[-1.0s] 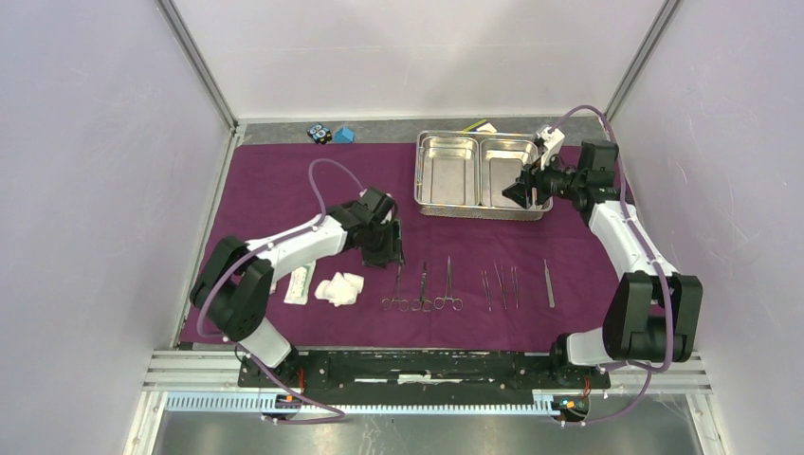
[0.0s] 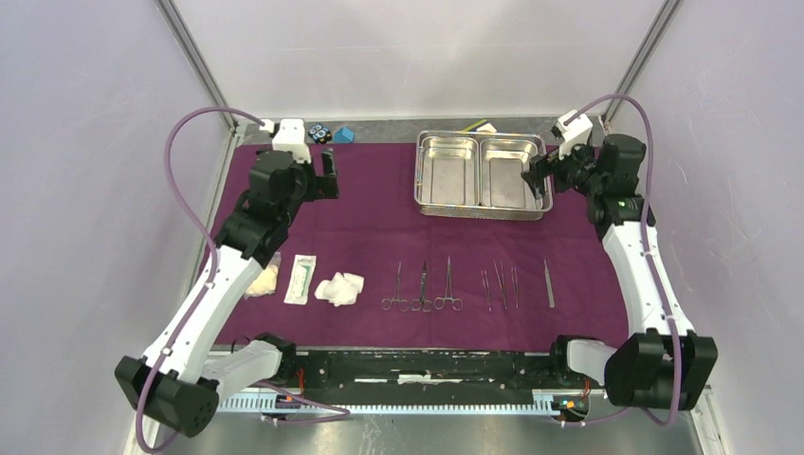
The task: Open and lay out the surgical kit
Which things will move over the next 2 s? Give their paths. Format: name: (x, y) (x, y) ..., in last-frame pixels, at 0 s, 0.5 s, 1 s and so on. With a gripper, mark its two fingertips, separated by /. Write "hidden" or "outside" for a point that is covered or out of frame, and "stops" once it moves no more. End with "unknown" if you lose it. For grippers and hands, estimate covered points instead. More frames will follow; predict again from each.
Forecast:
robot's left gripper: (295, 169)/(334, 169) (270, 180)/(309, 179) (265, 186)/(305, 183) stops
robot's right gripper: (523, 172)/(554, 153) (529, 195)/(564, 178) (527, 207)/(562, 191) (532, 201)/(567, 185) (534, 203)/(571, 187)

